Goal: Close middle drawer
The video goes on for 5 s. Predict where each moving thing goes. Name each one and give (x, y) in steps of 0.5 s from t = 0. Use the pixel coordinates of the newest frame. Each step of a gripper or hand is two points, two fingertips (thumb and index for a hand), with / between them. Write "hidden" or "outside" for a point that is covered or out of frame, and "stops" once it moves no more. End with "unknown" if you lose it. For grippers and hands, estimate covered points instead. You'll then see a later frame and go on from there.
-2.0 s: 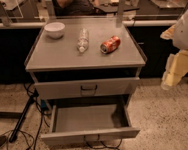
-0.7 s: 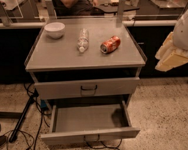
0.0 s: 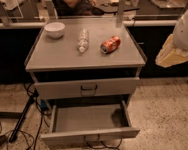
robot gripper: (157, 64)/(156, 60) (157, 72)/(156, 69) (154, 83)/(153, 80) (148, 100)/(147, 96) (139, 122)/(139, 119) (138, 127)/(137, 124) (136, 131)/(136, 129) (130, 136)/(130, 134) (125, 139)/(125, 136) (123, 140)/(122, 137) (117, 141)/(116, 138)
human hand on the right: (93, 4)/(95, 5) (93, 5)/(96, 6) (93, 7)/(96, 9) (94, 6)/(96, 10) (95, 3)/(98, 4) outside outside outside outside outside outside

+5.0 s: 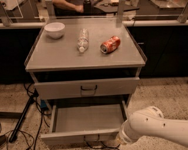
grey drawer with metal handle: (90, 120) (90, 120) (90, 120) (90, 120) (90, 120) (90, 120) (90, 120) (89, 117) (89, 114) (89, 108) (88, 106)
robot gripper: (117, 141)/(116, 138) (116, 143)/(116, 140) (115, 149)/(114, 146) (115, 149)/(114, 146) (114, 147)/(113, 145) (111, 144)/(110, 142) (108, 142)/(107, 139) (104, 137)/(103, 135) (103, 132)/(102, 130) (101, 124)/(101, 122) (104, 123)/(103, 121)
human hand on the left: (83, 6)/(83, 10) (91, 0)/(93, 1) outside outside outside outside outside outside outside outside outside
human hand on the right: outside (102, 2)/(106, 4) (112, 3)/(117, 4) outside (108, 3)/(111, 5) outside outside outside outside outside outside

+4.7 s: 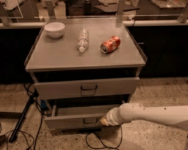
grey drawer with metal handle: (88, 106) (88, 106) (88, 106) (88, 105) (88, 104) (88, 103) (88, 103) (88, 103) (88, 103) (88, 102) (88, 100)
robot gripper: (101, 122)/(100, 120) (105, 124)/(104, 122) (106, 124)/(105, 122) (105, 121)/(105, 119) (105, 119)/(104, 117) (105, 118)/(104, 116) (109, 122)/(108, 120) (112, 125)/(111, 123) (109, 122)/(108, 120) (105, 118)/(105, 116) (102, 115)/(101, 112)

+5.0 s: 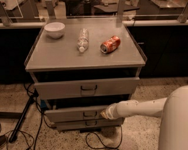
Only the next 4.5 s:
grey drawer with metal handle: (88, 100) (88, 100) (88, 100) (88, 100) (88, 99) (88, 98) (88, 97) stops
robot gripper: (102, 115)/(101, 112) (100, 115)/(100, 112) (103, 117)/(102, 114) (108, 119)/(108, 117) (108, 118)/(107, 116) (105, 115)/(104, 113) (101, 111)/(101, 109) (100, 110)/(99, 108) (101, 111)/(100, 109) (102, 113)/(102, 111)

